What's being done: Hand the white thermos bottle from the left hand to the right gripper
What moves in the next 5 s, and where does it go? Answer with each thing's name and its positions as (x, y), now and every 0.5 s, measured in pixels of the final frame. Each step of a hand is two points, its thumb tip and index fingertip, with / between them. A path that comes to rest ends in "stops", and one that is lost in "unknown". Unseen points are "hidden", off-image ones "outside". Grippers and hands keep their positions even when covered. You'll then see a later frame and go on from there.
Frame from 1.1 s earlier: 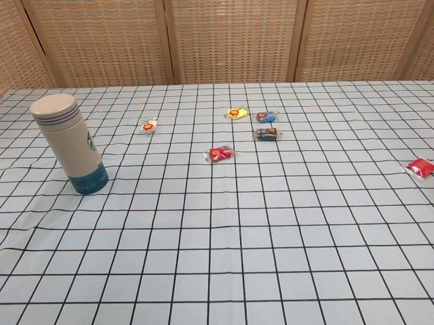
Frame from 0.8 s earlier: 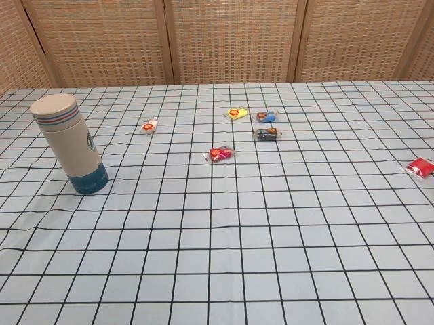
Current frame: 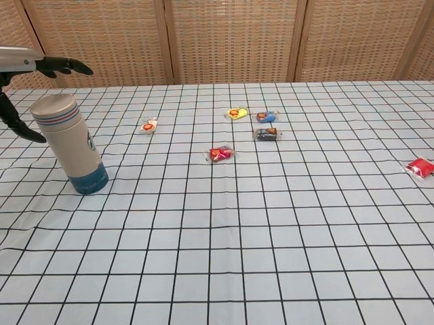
white thermos bottle: (71, 144) (71, 144) (72, 137) (126, 72) (200, 42) (243, 49) (259, 44) (263, 40) (269, 36) (290, 32) (315, 28)
left robot hand: (45, 141)/(92, 73) (59, 144)/(89, 112) (62, 135)/(81, 106) (112, 63)/(133, 31) (190, 23)/(205, 3) (241, 32)/(246, 0) (258, 26)/(257, 0) (260, 21)/(258, 0) (253, 27)/(261, 0) outside outside
right robot hand: outside outside outside (433, 125)/(405, 75) (340, 116)/(316, 66) (272, 103)/(260, 57) (252, 101)/(248, 69) (247, 91)/(247, 75) (251, 82)/(252, 72) (271, 77)/(272, 69) (293, 73)/(294, 64)

